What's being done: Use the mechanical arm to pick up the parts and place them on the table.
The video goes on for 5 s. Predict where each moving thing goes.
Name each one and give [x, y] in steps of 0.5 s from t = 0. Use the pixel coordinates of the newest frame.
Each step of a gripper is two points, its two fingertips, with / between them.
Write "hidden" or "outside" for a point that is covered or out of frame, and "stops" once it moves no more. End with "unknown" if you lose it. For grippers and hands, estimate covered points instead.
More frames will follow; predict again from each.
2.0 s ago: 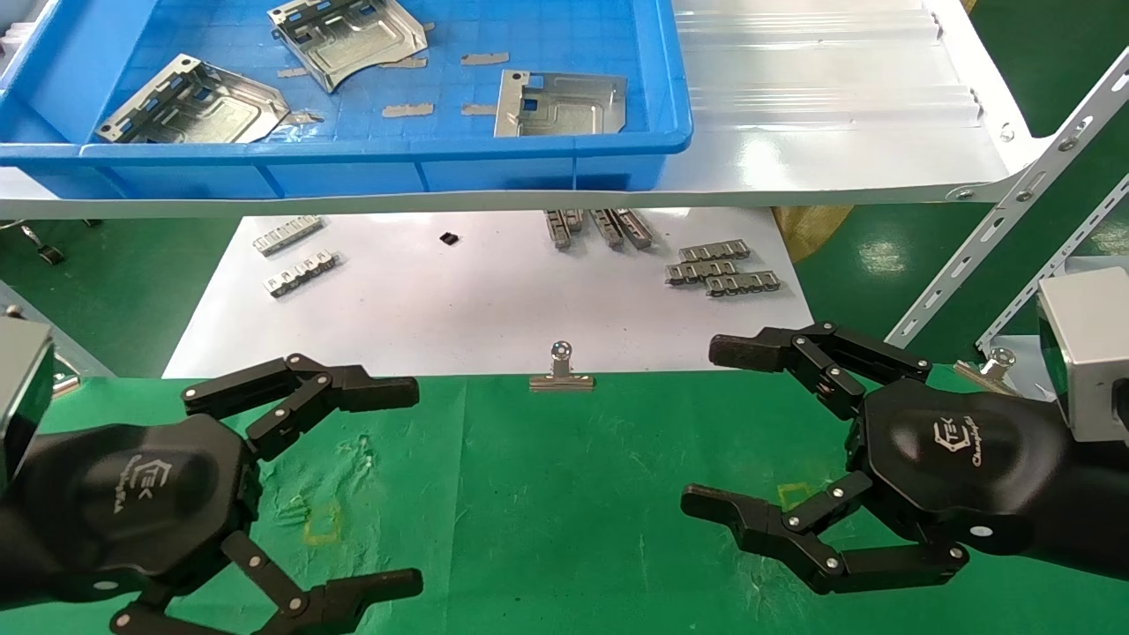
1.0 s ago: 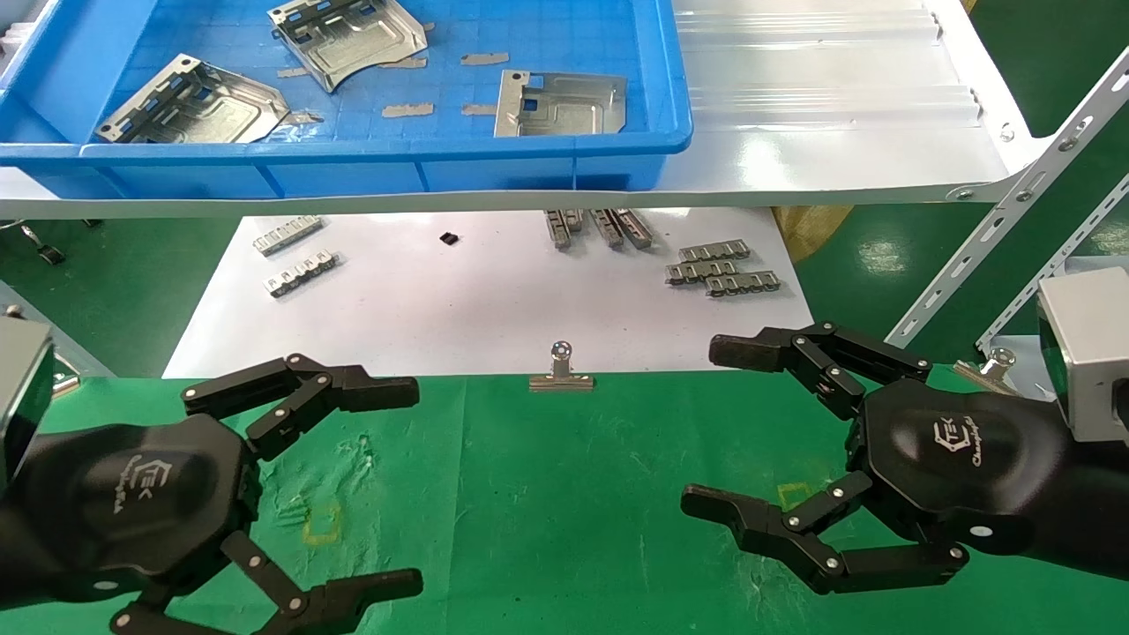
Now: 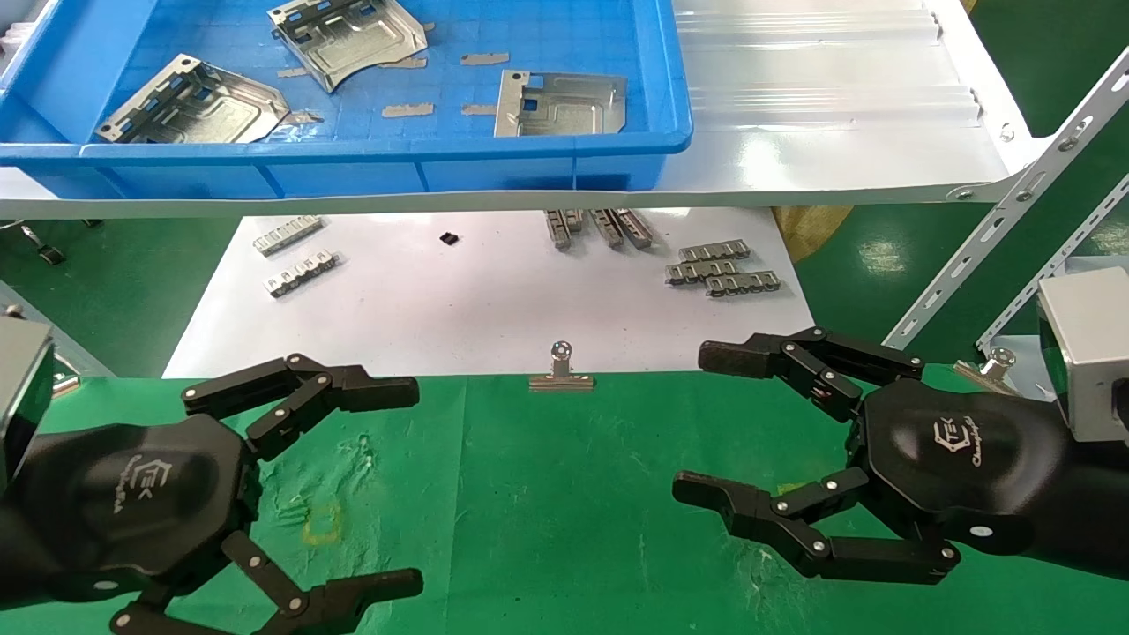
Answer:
stamped metal bracket: [348, 34] [348, 34] [348, 34] [348, 34] [348, 34] [348, 34] [348, 34] [347, 29] [344, 18] [354, 7] [369, 4]
robot's left gripper: [417, 558]/[412, 401] [417, 558]/[412, 401] [417, 558]/[412, 401] [418, 552]/[413, 395] [449, 219]/[415, 103] outside [353, 6]/outside [328, 1]/outside outside outside outside
robot's right gripper: [688, 480]/[703, 347] [674, 447]/[684, 368] [670, 417]/[673, 392] [670, 408]/[671, 400] [670, 408]/[671, 400] [670, 408]/[671, 400] [670, 420]/[674, 389] [676, 455]/[688, 362] [690, 484]/[705, 345] [695, 492]/[710, 341] [695, 492]/[710, 341]

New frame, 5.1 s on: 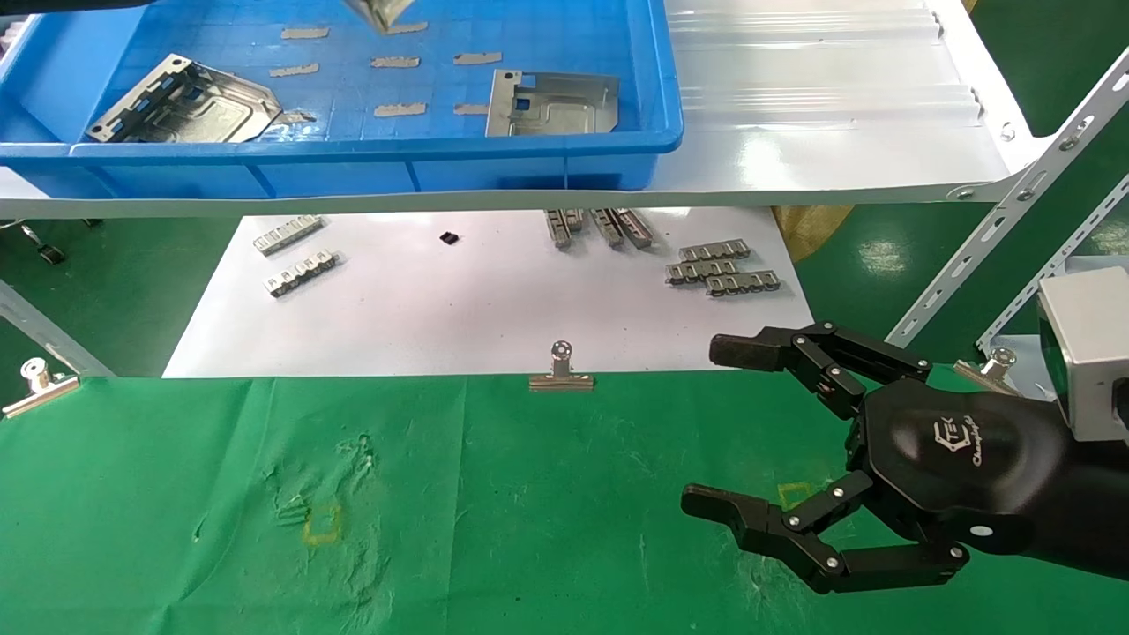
stamped metal bracket: [372, 4] [393, 224] [312, 419] [297, 487] [303, 524] stops
robot's left gripper: outside [361, 70]/[356, 52] [293, 363]/[293, 348] [288, 457]/[289, 445] [296, 475]/[298, 458] [342, 477]/[339, 434] [352, 489]/[341, 408] [367, 500]/[354, 397] [388, 509]/[378, 393] [405, 525]/[397, 394] [415, 552]/[410, 401]

